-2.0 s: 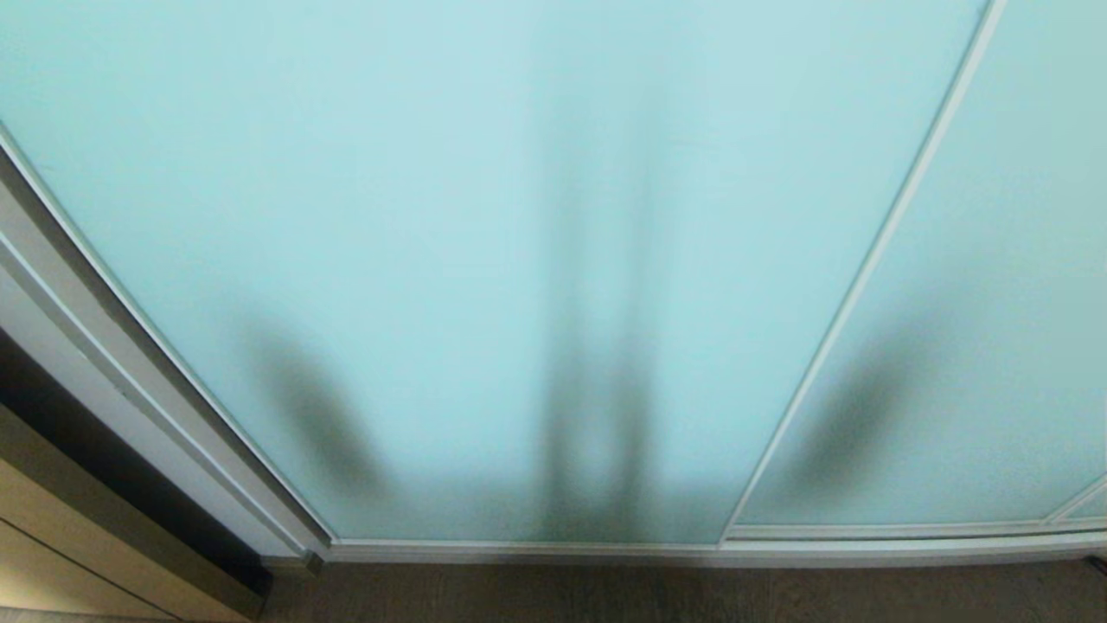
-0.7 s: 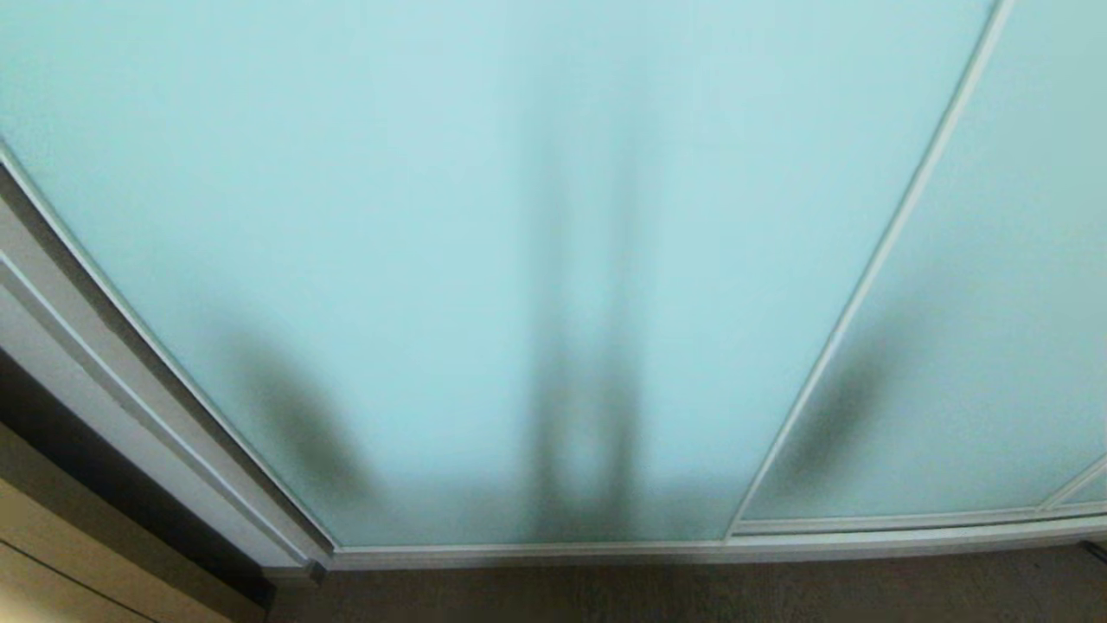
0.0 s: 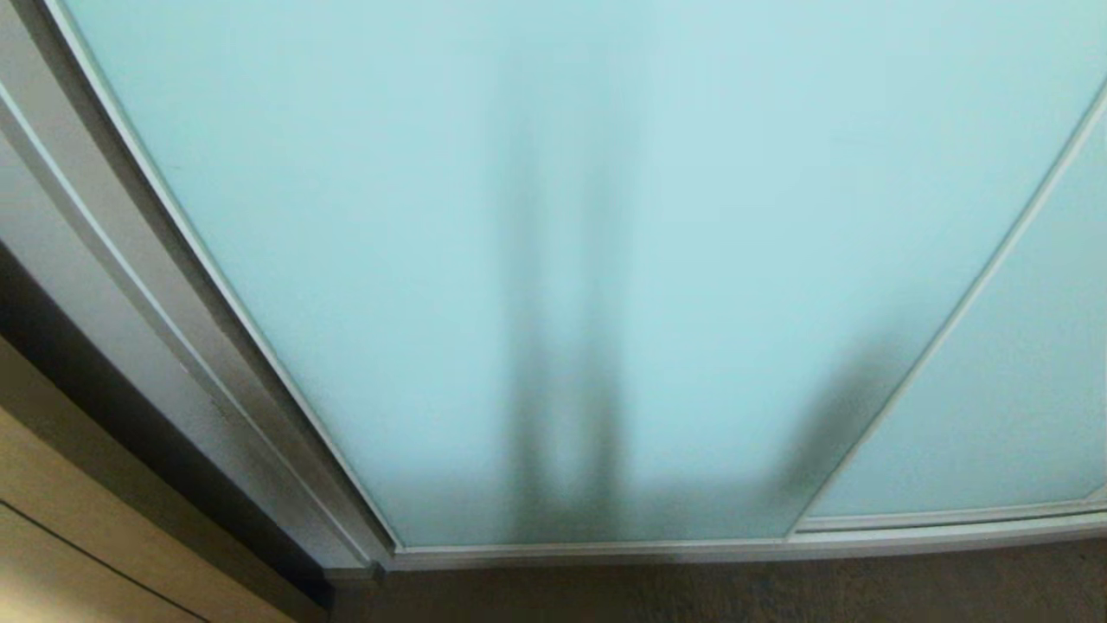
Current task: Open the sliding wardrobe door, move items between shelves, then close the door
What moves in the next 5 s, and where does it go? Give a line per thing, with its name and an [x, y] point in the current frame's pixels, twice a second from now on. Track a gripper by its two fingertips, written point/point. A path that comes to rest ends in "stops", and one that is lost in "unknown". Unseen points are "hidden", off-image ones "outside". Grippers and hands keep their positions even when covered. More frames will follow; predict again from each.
light blue sliding wardrobe door: [597, 228] [660, 243] [701, 251] stops
robot's left gripper: outside outside outside outside outside outside outside [175, 185]/[176, 185] [245, 182]/[246, 182] [291, 168]/[293, 168] [304, 142]/[306, 142]

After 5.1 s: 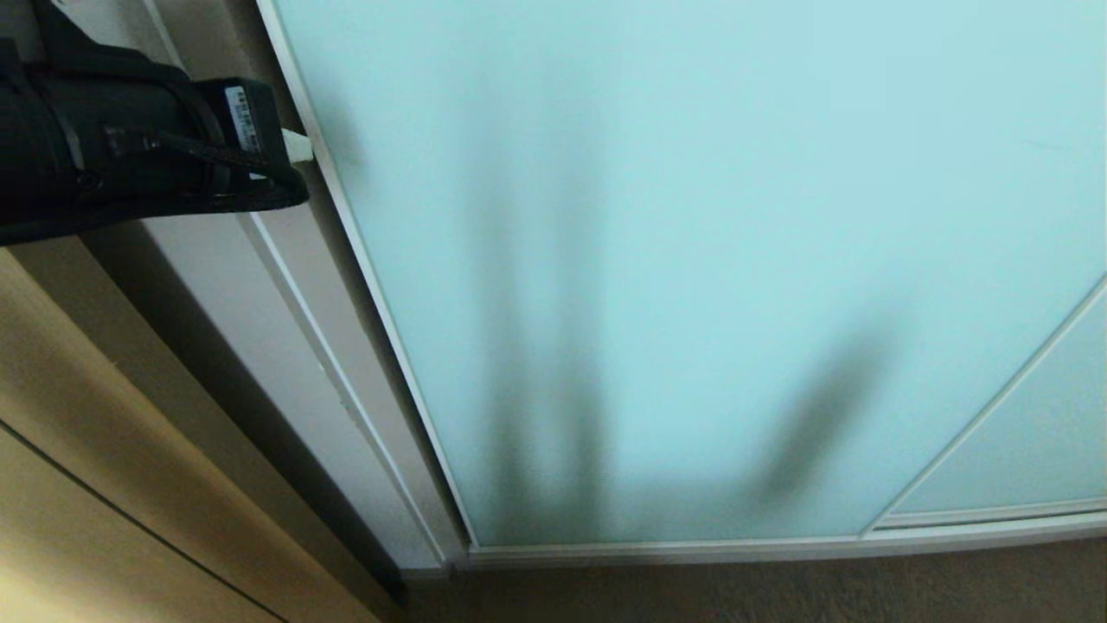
light blue sliding wardrobe door: [701, 251] [701, 251] [701, 251] [709, 252] [720, 254] [731, 257] [789, 260] [857, 270] [914, 286] [956, 310] [984, 340]
robot's left gripper: [302, 140]/[304, 140] [288, 151]/[290, 151] [293, 147]/[295, 147] [310, 146]/[312, 146] [332, 149]/[334, 149] [370, 160]/[372, 160] [465, 181]/[466, 181] [539, 195]/[540, 195] [479, 150]/[481, 150] [203, 233]/[206, 233] [7, 411]/[10, 410]

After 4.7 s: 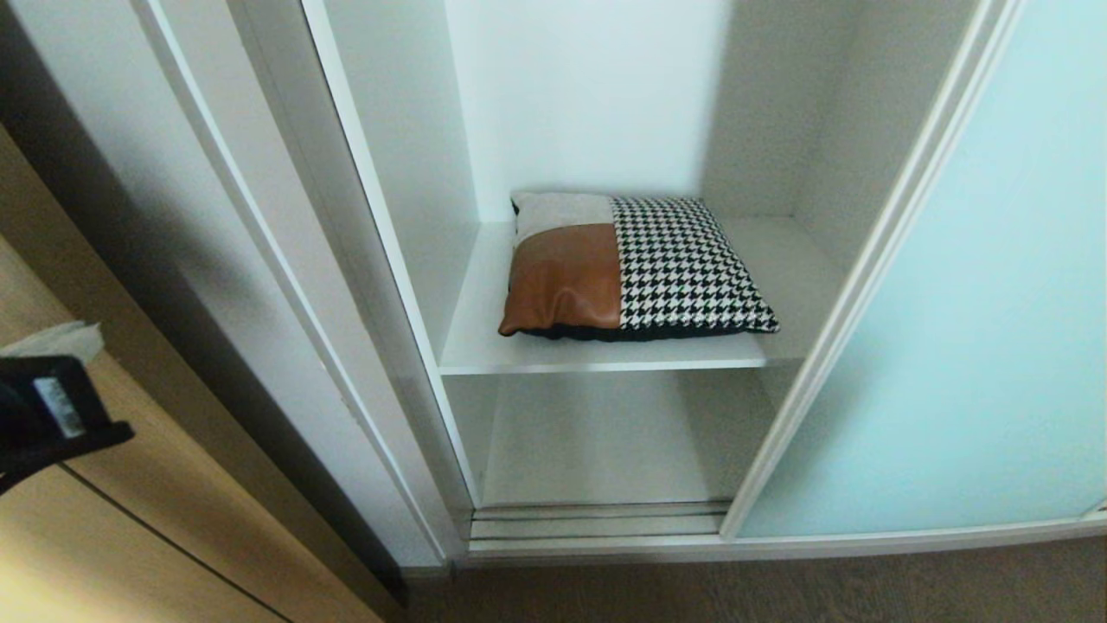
light blue sliding wardrobe door: [972, 322] [995, 356] [1008, 387] [1020, 418] [1026, 434] [1031, 445] stops
robot's left gripper: [95, 321]/[98, 321] outside outside outside outside outside outside stops

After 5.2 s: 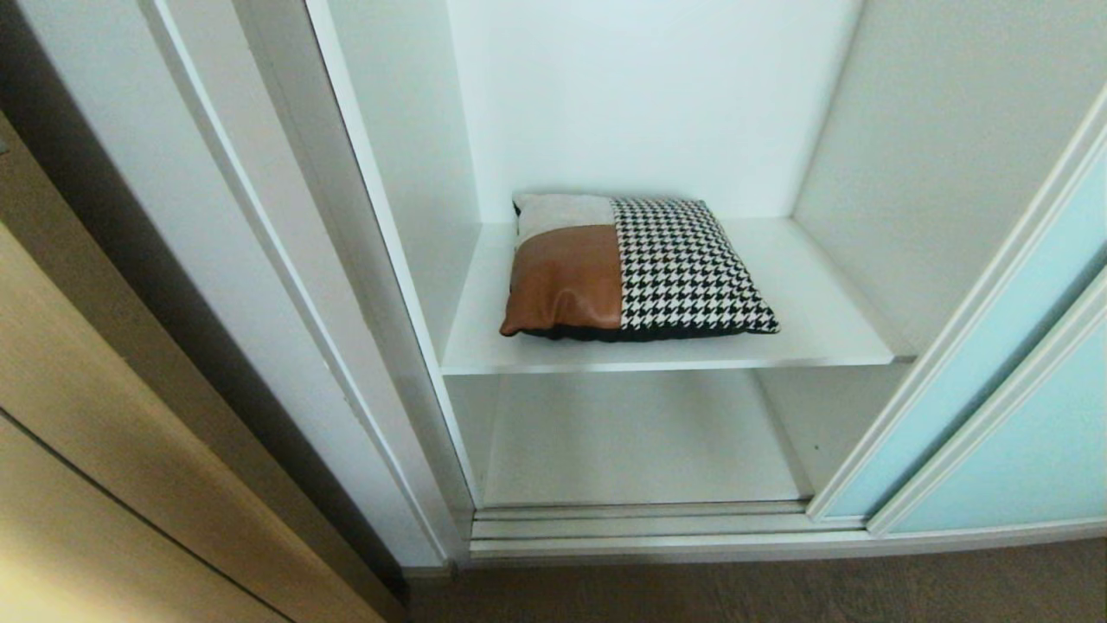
brown and houndstooth patchwork cushion: [628, 270] [595, 271] [582, 272] stops
robot's right gripper: outside outside outside outside outside outside outside [1041, 485]/[1041, 485] [811, 363]/[812, 364] [704, 334]/[731, 352] [711, 310]/[746, 340]

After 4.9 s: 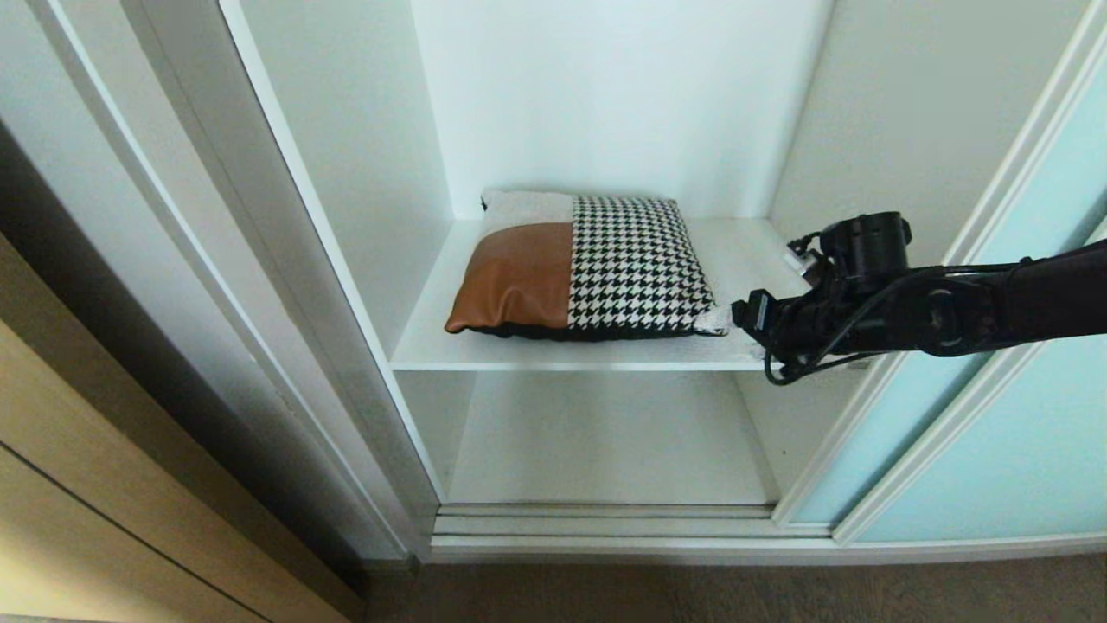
brown and houndstooth patchwork cushion: [585, 272] [585, 272] [585, 272] [584, 271] [583, 270] [586, 271] [601, 278] [619, 288] [628, 291] stops
robot's left gripper: outside outside outside outside outside outside outside outside outside [244, 546]/[245, 547] [412, 454]/[422, 451]
robot's right gripper: [704, 313]/[739, 342] [712, 297]/[745, 335] [698, 280]/[724, 320] [695, 283]/[719, 324] [695, 279]/[708, 300] [696, 302]/[697, 303] [724, 301]/[725, 303] [749, 312]/[750, 314] [757, 323]/[758, 325] stops

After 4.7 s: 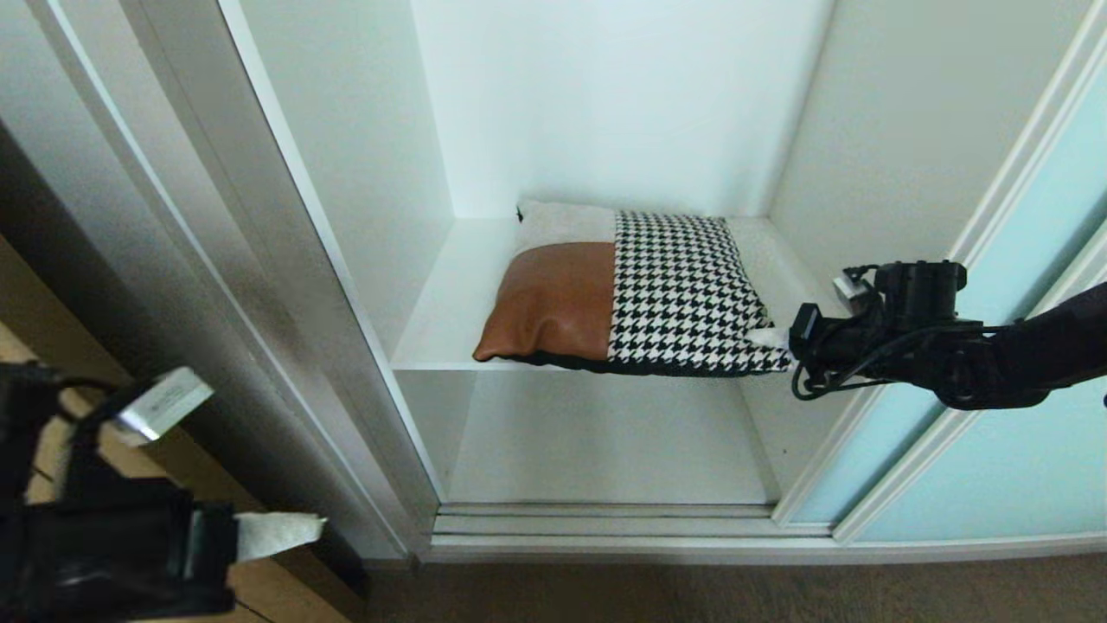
brown and houndstooth patchwork cushion: [633, 294] [637, 296] [640, 297] [642, 298] [642, 299] [642, 299] [642, 301] [643, 302] [643, 306] [646, 321] [650, 346]
robot's left gripper: [315, 510]/[316, 510] [433, 433]/[457, 426] [455, 378]/[497, 361] [471, 362]/[515, 339] [496, 357]/[540, 336] [506, 339]/[551, 325] [496, 338]/[545, 330] [493, 322]/[523, 315] [511, 329]/[514, 328] [527, 355]/[531, 353] [524, 371]/[528, 370]
robot's right gripper: [760, 330]/[761, 332] [763, 326]/[764, 328] [773, 323]/[774, 325] [773, 336]/[774, 338] [767, 347]/[768, 349] [765, 353]/[766, 355] [765, 357]/[766, 359] [764, 362]/[765, 364] [764, 366]/[765, 368] [768, 360]/[769, 362] [777, 363]/[778, 366]

